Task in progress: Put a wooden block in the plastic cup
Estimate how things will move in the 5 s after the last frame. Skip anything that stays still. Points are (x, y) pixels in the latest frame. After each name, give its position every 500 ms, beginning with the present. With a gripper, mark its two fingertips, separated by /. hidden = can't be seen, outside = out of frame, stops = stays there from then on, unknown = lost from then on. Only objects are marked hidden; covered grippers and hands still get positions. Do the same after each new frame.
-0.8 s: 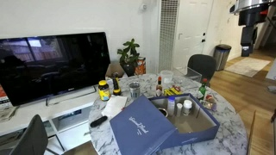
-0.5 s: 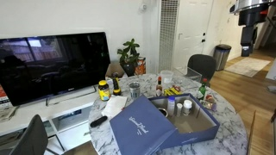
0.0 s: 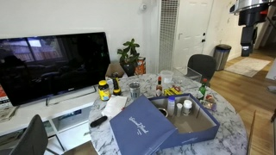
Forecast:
gripper: (248, 54)/(245, 57) (248, 54)/(245, 57) (247, 54)/(244, 57) (222, 63)/(214, 66) (223, 77)/(214, 81) (214, 83)/(205, 87) (206, 97)/(198, 101) (203, 97)/(196, 100) (201, 98)/(194, 100) (197, 99)/(189, 99) (195, 101)/(188, 101)

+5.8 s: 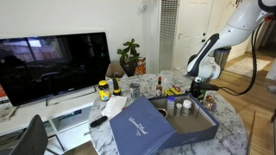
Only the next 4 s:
small wooden block: hidden hidden hidden hidden hidden hidden (185, 82) (178, 76) (172, 71)
gripper: (191, 102)/(190, 102) (189, 98)/(189, 98) (193, 97)/(190, 97) (195, 97)/(187, 98) (191, 100)/(186, 100) (187, 99)/(185, 99) (183, 80)/(182, 80) (171, 63)/(170, 63) (171, 66)/(170, 66)

